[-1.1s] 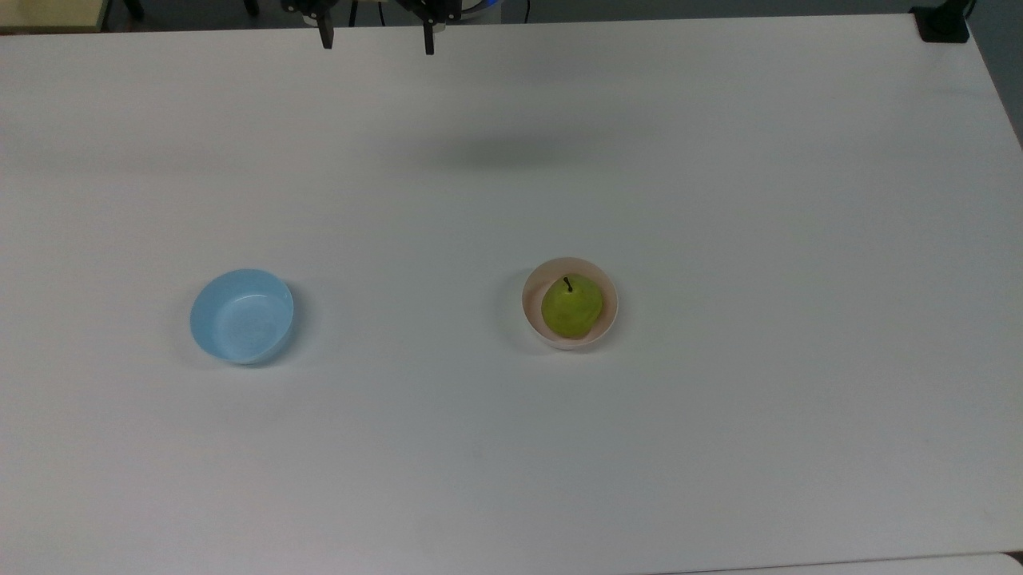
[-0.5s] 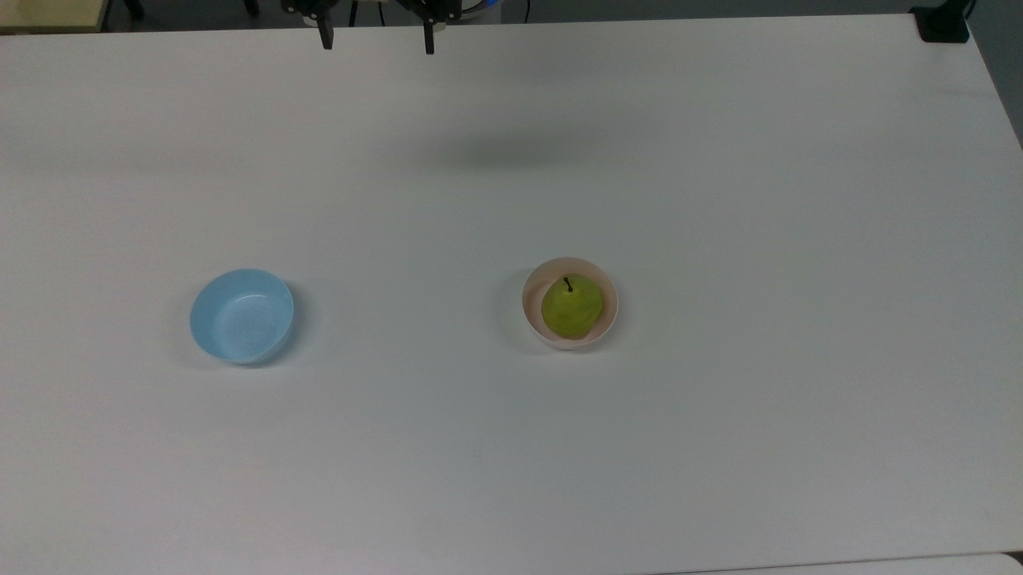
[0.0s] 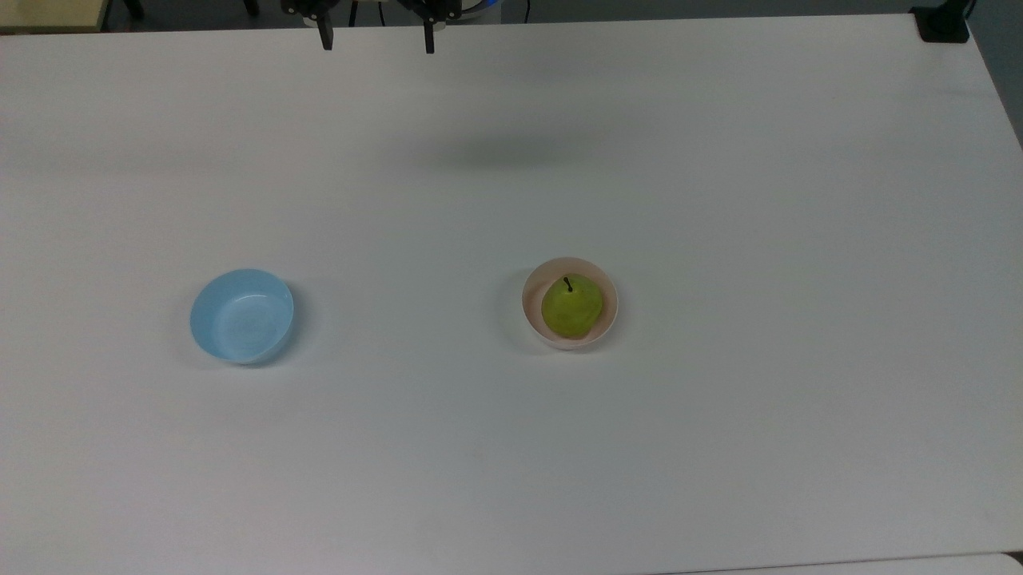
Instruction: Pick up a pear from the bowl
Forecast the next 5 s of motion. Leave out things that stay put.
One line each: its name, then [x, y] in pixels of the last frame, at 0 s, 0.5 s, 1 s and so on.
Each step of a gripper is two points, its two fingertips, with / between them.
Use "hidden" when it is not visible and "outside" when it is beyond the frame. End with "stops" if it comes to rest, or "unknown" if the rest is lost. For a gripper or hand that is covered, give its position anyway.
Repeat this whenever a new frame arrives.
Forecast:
green pear: [572, 307] [572, 307] [572, 307] [572, 307] [572, 307] [572, 307] [569, 307] [568, 308] [571, 308] [557, 277] [486, 267]
gripper: [329, 42]/[424, 46] [334, 57]/[428, 58] [407, 144]/[496, 140] [494, 218]/[576, 217] [511, 254]/[587, 251] [527, 289]/[600, 285] [533, 300]/[602, 294] [538, 303]/[596, 298] [544, 304]/[596, 299] [538, 272]/[595, 269] [468, 259]/[529, 259]

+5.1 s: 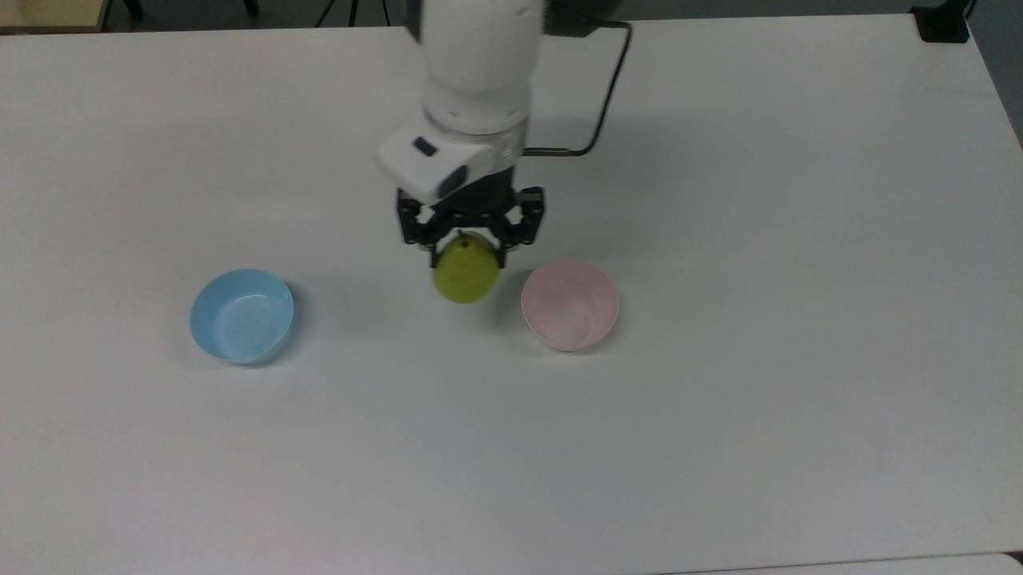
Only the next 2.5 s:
green pear: [465, 268] [411, 296] [403, 321] stops
gripper: [441, 261]/[502, 261] [379, 284]/[437, 285] [375, 311]/[429, 312] [362, 310]/[437, 311] [355, 229]/[438, 232] [370, 90]/[461, 94]

